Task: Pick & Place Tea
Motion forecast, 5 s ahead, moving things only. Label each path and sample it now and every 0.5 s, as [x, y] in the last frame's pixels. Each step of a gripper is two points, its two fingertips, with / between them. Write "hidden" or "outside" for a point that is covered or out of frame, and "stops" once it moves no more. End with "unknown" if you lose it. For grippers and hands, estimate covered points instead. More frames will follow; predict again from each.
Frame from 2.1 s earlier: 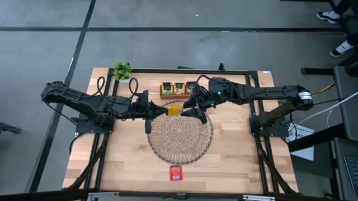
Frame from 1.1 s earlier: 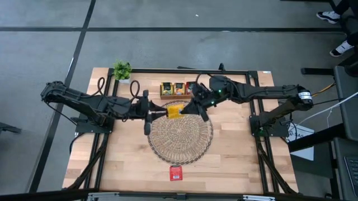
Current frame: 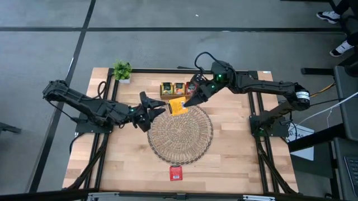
yellow tea packet: [178, 106] [178, 105] [178, 103] [178, 103] [178, 96] [177, 87] [177, 80] [179, 76] [181, 71] [181, 76] [179, 86]
robot's left gripper: [166, 104]/[166, 110] [169, 103]/[169, 108] [171, 106]/[170, 110] [173, 103]/[172, 106] [172, 102]/[172, 102] [171, 92]/[171, 92] [172, 76]/[172, 76] [169, 64]/[169, 64] [176, 68]/[176, 68] [177, 78]/[177, 78] [175, 87]/[175, 87]
robot's right gripper: [184, 106]/[184, 106] [183, 105]/[183, 105] [184, 102]/[184, 102] [184, 104]/[184, 104] [183, 103]/[183, 103] [188, 99]/[187, 100] [202, 90]/[199, 89] [201, 89]/[198, 88] [199, 91]/[196, 90] [199, 94]/[196, 92] [197, 94]/[195, 93]

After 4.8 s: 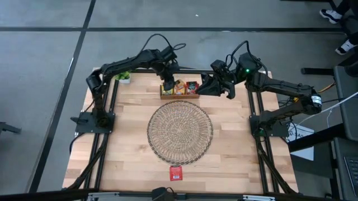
robot's left gripper: [175, 84]/[175, 84] [175, 89]/[175, 89] [174, 89]/[174, 89] [175, 85]/[175, 85] [175, 86]/[175, 86] [174, 86]/[174, 86] [174, 87]/[174, 87] [175, 86]/[176, 88] [175, 89]/[176, 91] [177, 92]/[177, 93] [175, 100]/[175, 101]
robot's right gripper: [198, 93]/[196, 92] [196, 94]/[194, 93] [196, 94]/[194, 93] [195, 93]/[193, 92] [195, 93]/[193, 91] [195, 93]/[193, 91] [195, 93]/[193, 91] [195, 93]/[193, 91] [195, 94]/[193, 92] [195, 104]/[193, 102] [200, 120]/[198, 118]

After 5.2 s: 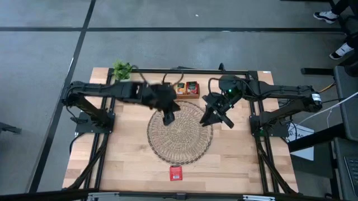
robot's left gripper: [179, 108]/[180, 110] [172, 141]/[172, 143] [162, 148]/[162, 153] [173, 170]/[173, 178] [171, 176]/[172, 183] [170, 170]/[170, 175] [175, 167]/[174, 171] [172, 170]/[167, 176] [175, 165]/[169, 171] [176, 168]/[171, 174] [175, 171]/[170, 176]
robot's right gripper: [202, 126]/[200, 124] [204, 133]/[202, 130] [200, 132]/[199, 129] [207, 146]/[206, 143] [216, 155]/[214, 152] [215, 153]/[213, 150] [213, 152]/[212, 149] [211, 148]/[210, 145] stops

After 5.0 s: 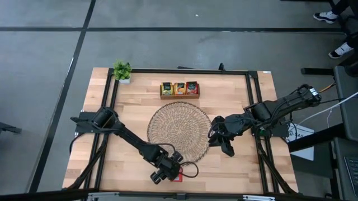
red tea packet: [176, 175] [175, 177] [175, 169] [181, 157] [185, 147] [182, 144] [182, 138] [185, 130] [186, 123] [189, 122] [190, 121]
round woven placemat: [180, 134] [180, 134] [180, 133] [185, 131] [189, 129] stops
robot's left gripper: [175, 171]/[170, 176] [172, 173]/[169, 175] [172, 166]/[172, 166] [178, 148]/[178, 148] [184, 147]/[184, 147] [180, 145]/[180, 145] [183, 137]/[183, 138] [186, 129]/[186, 129] [187, 124]/[187, 124] [190, 123]/[190, 123] [190, 121]/[190, 122]
robot's right gripper: [210, 147]/[209, 143] [209, 146]/[209, 143] [209, 146]/[208, 142] [204, 147]/[203, 143] [197, 142]/[196, 139] [199, 136]/[196, 132] [202, 135]/[195, 126] [197, 126]/[191, 116] [196, 124]/[191, 114] [197, 124]/[191, 113] [193, 119]/[193, 119]

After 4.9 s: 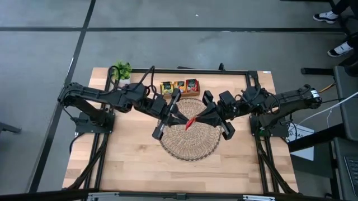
red tea packet: [191, 123] [185, 112] [185, 110] [185, 109] [182, 103] [182, 95] [192, 94] [194, 96] [192, 92] [188, 85] [189, 81]
robot's left gripper: [191, 122]/[191, 122] [175, 109]/[174, 110] [181, 102]/[180, 111] [180, 104]/[179, 110] [176, 103]/[176, 104] [174, 94]/[174, 94] [183, 94]/[183, 94] [186, 96]/[186, 96] [184, 89]/[184, 94] [162, 89]/[163, 99] [157, 88]/[158, 96]
robot's right gripper: [193, 119]/[193, 119] [191, 112]/[191, 112] [188, 108]/[188, 107] [188, 108]/[188, 108] [192, 112]/[191, 107] [196, 107]/[194, 99] [195, 104]/[193, 94] [194, 102]/[193, 96] [192, 102]/[192, 102] [193, 89]/[193, 89] [195, 86]/[195, 86]

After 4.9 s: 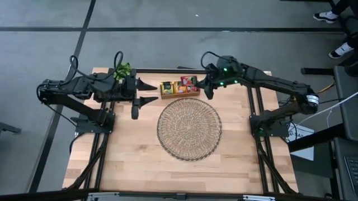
robot's left gripper: [158, 90]/[158, 98] [156, 79]/[158, 87] [156, 75]/[158, 82] [155, 75]/[158, 82] [155, 75]/[158, 82] [155, 76]/[158, 83] [155, 76]/[158, 83] [155, 76]/[157, 83] [153, 80]/[153, 80] [153, 85]/[153, 85] [149, 87]/[149, 88]
robot's right gripper: [195, 86]/[195, 85] [197, 83]/[197, 83] [198, 79]/[198, 79] [200, 81]/[200, 81] [202, 83]/[202, 83] [202, 81]/[202, 81] [200, 81]/[200, 78] [198, 80]/[198, 77] [186, 75]/[186, 75] [174, 82]/[174, 82] [165, 94]/[165, 94]

